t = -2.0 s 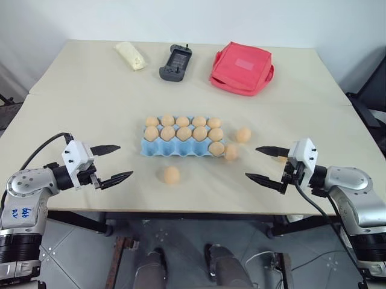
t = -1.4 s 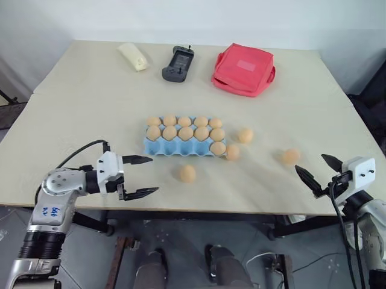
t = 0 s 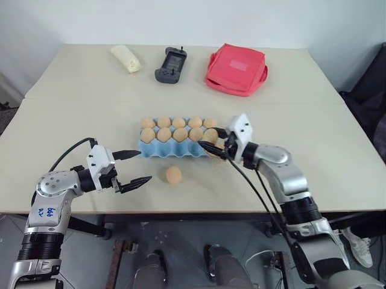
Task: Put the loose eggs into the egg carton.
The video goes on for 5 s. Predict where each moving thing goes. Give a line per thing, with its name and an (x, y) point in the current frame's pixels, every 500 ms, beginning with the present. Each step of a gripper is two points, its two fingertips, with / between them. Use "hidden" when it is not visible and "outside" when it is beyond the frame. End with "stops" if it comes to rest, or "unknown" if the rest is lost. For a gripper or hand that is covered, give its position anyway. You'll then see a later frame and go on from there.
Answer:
brown egg: (210, 137) (196, 148) (194, 147) (191, 147) (191, 148) (191, 149) (192, 148) (196, 148) (195, 147) (196, 148) (192, 149)
brown egg: hidden (239, 136) (238, 134) (233, 133) (232, 132) (186, 134) (175, 149) (179, 148) (179, 148) (179, 148) (175, 149)
brown egg: (174, 175) (182, 176) (175, 176) stops
left gripper: (142, 152)/(152, 177) (141, 154)/(153, 178) (149, 146)/(160, 171) (148, 144)/(160, 169) (144, 148)/(157, 172) (130, 152)/(144, 174) (131, 151)/(145, 173) (148, 148)/(159, 171) (154, 149)/(164, 171) (146, 149)/(158, 171) (134, 150)/(148, 170)
right gripper: (211, 128)/(197, 141) (215, 125)/(201, 145) (284, 144)/(264, 158) (256, 126)/(240, 139) (227, 124)/(218, 134) (179, 125)/(171, 140) (183, 122)/(170, 143) (243, 138)/(228, 157) (248, 147)/(234, 165) (226, 144)/(218, 160) (208, 144)/(204, 157)

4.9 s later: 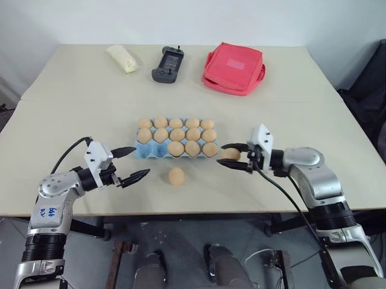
brown egg: (230, 155) (166, 140) (156, 141) (160, 145) (163, 150) stops
brown egg: (176, 176) (175, 177) (176, 177) (177, 176) (179, 176) (184, 172) (181, 168) (181, 169) (182, 172) (173, 163) (155, 149)
left gripper: (136, 148)/(150, 169) (123, 156)/(138, 174) (129, 159)/(143, 178) (140, 161)/(152, 183) (151, 163)/(160, 187) (177, 161)/(188, 180) (170, 152)/(180, 165) (164, 151)/(175, 167) (161, 152)/(172, 173) (162, 149)/(173, 169) (154, 137)/(164, 151)
right gripper: (221, 147)/(217, 160) (159, 133)/(153, 147) (176, 136)/(169, 154) (213, 144)/(205, 166) (250, 152)/(241, 178) (244, 154)/(235, 179) (240, 155)/(230, 179) (238, 154)/(228, 179) (238, 154)/(228, 179) stops

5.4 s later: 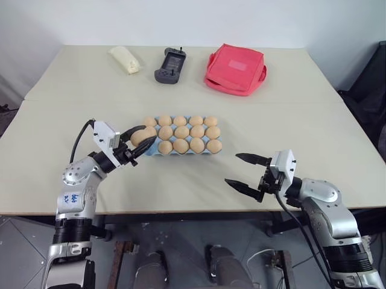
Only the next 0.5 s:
left gripper: (147, 126)/(157, 135) (117, 140)/(132, 155)

